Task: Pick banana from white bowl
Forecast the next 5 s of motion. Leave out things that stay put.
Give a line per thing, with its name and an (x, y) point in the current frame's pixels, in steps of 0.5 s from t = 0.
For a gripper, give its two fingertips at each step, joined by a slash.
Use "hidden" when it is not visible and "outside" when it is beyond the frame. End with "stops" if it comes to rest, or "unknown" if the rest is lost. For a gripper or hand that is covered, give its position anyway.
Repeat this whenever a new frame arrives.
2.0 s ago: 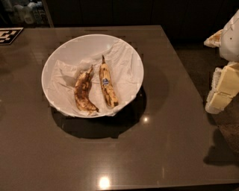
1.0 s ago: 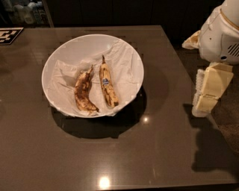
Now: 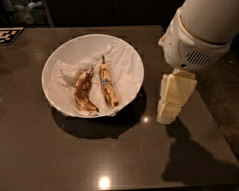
robot gripper: (164, 121)/(159, 43) (153, 120)/(151, 42) (132, 119)/(135, 44) (125, 117)/(130, 45) (117, 116)/(124, 47) (108, 112)/(121, 48) (100, 108)/(118, 50) (89, 106)/(117, 57) (84, 104)/(118, 64) (83, 103)/(121, 71) (87, 102)/(122, 76)

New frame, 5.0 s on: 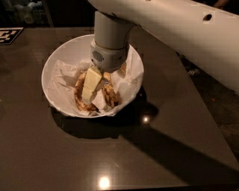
robot gripper: (87, 102)/(122, 76) (88, 100)/(123, 75) (90, 98)/(121, 77) (92, 97)/(118, 80) (93, 96)/(114, 84) (97, 97)/(116, 86) (98, 97)/(117, 87) (102, 96)/(114, 87) (104, 94)/(113, 85) (105, 91)/(113, 82) (109, 87)/(115, 78)

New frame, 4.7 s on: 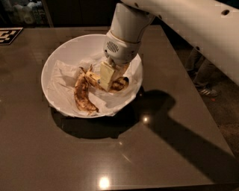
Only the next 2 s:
spotted banana with blue sticker: (106, 82) (108, 79) (111, 75) (125, 74) (138, 73)
robot gripper: (106, 90)/(112, 81) (110, 85)/(116, 77) (114, 81)/(120, 72) (128, 79)/(132, 71) (141, 78)/(145, 69)

